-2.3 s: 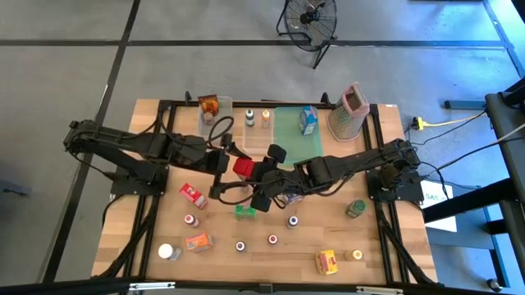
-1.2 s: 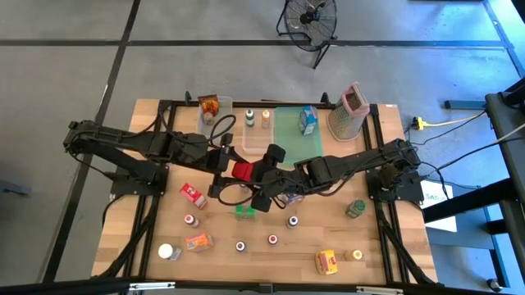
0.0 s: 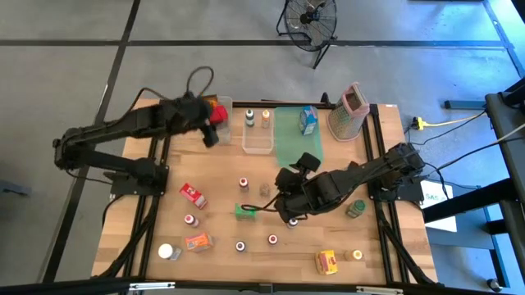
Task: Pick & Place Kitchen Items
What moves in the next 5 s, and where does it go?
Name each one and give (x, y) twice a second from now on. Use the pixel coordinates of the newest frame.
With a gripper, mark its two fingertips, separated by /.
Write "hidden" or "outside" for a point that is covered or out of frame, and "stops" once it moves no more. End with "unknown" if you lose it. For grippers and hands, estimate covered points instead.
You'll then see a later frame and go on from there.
spice container with red lid: (217, 116) (218, 112) (218, 109) (218, 107) (220, 106) stops
robot's left gripper: (216, 109)/(222, 120) (218, 103)/(226, 110) (214, 101)/(223, 105) stops

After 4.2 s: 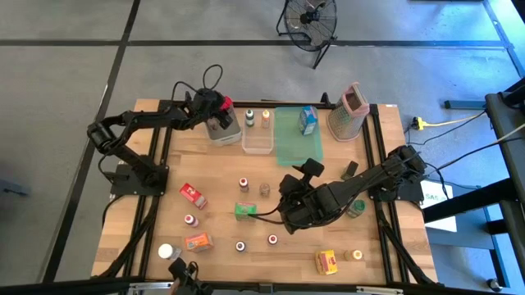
robot's left gripper: (222, 100)/(229, 108) (220, 99)/(228, 107) (218, 100)/(226, 107) (221, 106)/(229, 112) (220, 104)/(230, 113) (220, 98)/(230, 106) (220, 102)/(231, 110) (222, 103)/(232, 111) (227, 104)/(235, 115) (228, 107)/(236, 119) (229, 108)/(237, 119)

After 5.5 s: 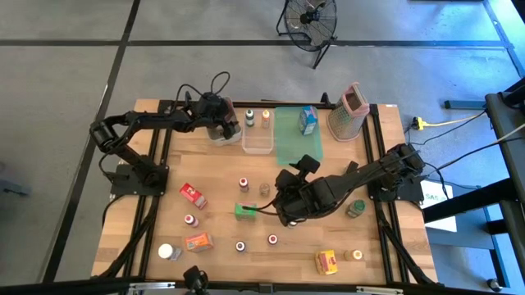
robot's left gripper: (231, 112)/(238, 123) (231, 112)/(238, 123) (231, 111)/(238, 124) (231, 112)/(238, 123) (232, 113)/(237, 122) (232, 114)/(237, 121) (231, 111)/(236, 119) (228, 111)/(232, 120) (212, 132)/(211, 143) (204, 151)/(200, 162) (205, 168)/(199, 178)
robot's right gripper: (278, 182)/(290, 164) (278, 182)/(290, 165) (278, 182)/(290, 165) (278, 182)/(289, 165) (278, 182)/(289, 165) (278, 182)/(289, 165) (278, 182)/(289, 165) (277, 182)/(289, 165) (265, 190)/(274, 170) (248, 207)/(252, 184) (238, 224)/(239, 200)

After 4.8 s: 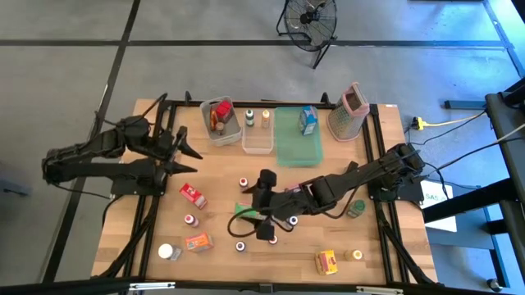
robot's left gripper: (203, 160)/(198, 171) (204, 175)/(197, 185) (203, 178)/(196, 188) (210, 162)/(206, 173) (223, 165)/(219, 177) (223, 164)/(219, 176) (225, 151)/(223, 164) stops
robot's right gripper: (240, 218)/(242, 194) (239, 225)/(241, 201) (265, 224)/(268, 202) (287, 210)/(290, 189) (295, 200)/(296, 180) (296, 200)/(297, 180) (299, 200)/(298, 180) (299, 200)/(297, 181) (297, 201)/(296, 183) (296, 199)/(295, 184) (297, 198)/(297, 189)

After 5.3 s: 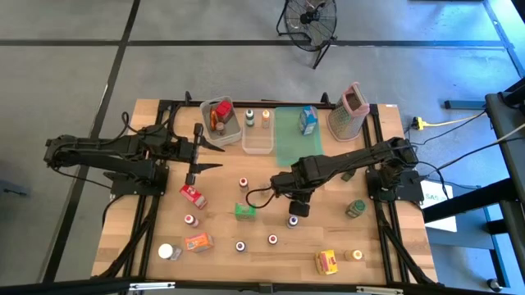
purple and white carton: (294, 189) hidden hidden (315, 137) (312, 137) (310, 138) (311, 138) (311, 138) (311, 138) (311, 138) hidden
robot's right gripper: (299, 193)/(300, 188) (297, 159)/(300, 156) (304, 133)/(309, 131) (311, 135)/(315, 133) (309, 136)/(314, 135) (307, 135)/(311, 134) (307, 134)/(314, 132) (305, 134)/(316, 130) (307, 129)/(318, 125) (305, 135)/(316, 129) (296, 156)/(307, 147)

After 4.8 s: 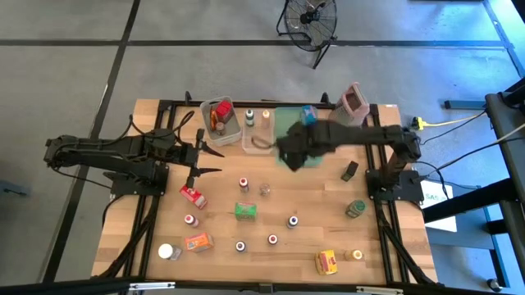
small bottle with red and white cap: (244, 184) (244, 184) (244, 184) (244, 184) (244, 184) (244, 184) (244, 184) (244, 184) (244, 184) (244, 184) (242, 167)
robot's left gripper: (225, 158)/(222, 170) (225, 157)/(223, 170) (233, 159)/(229, 176) (239, 169)/(234, 185) (245, 174)/(239, 189) (247, 174)/(241, 188) (248, 174)/(242, 188) (249, 177)/(243, 190) (248, 179)/(244, 188) (247, 181)/(244, 186) (245, 163)/(244, 169)

